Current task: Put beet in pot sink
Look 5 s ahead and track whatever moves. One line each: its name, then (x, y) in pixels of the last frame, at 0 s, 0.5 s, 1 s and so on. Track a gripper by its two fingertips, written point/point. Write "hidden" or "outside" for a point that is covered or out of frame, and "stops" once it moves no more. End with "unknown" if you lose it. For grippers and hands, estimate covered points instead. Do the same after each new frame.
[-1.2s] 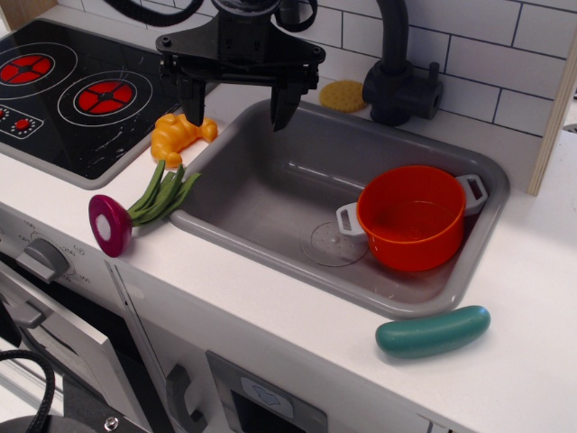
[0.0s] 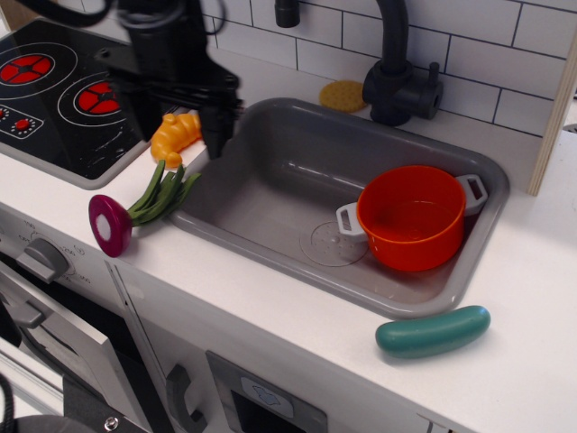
purple toy beet with green leaves: (136, 210) (136, 210) (136, 210) (139, 209) (200, 190) (275, 166) (350, 141) (387, 142) (392, 152) (389, 181) (389, 210)
red pot with grey handles: (411, 217) (411, 217) (411, 217) (411, 217) (411, 217) (411, 217) (411, 217) (411, 217) (405, 221) (398, 226) (396, 227)
black robot gripper: (146, 138)/(215, 156) (135, 170)/(196, 189) (128, 195)/(182, 217) (148, 202)/(179, 216) (209, 180)/(234, 190) (277, 153)/(302, 161) (346, 126)/(370, 132) (375, 120)/(400, 122) (373, 121)/(409, 117) (366, 111)/(426, 94) (359, 102)/(435, 78)

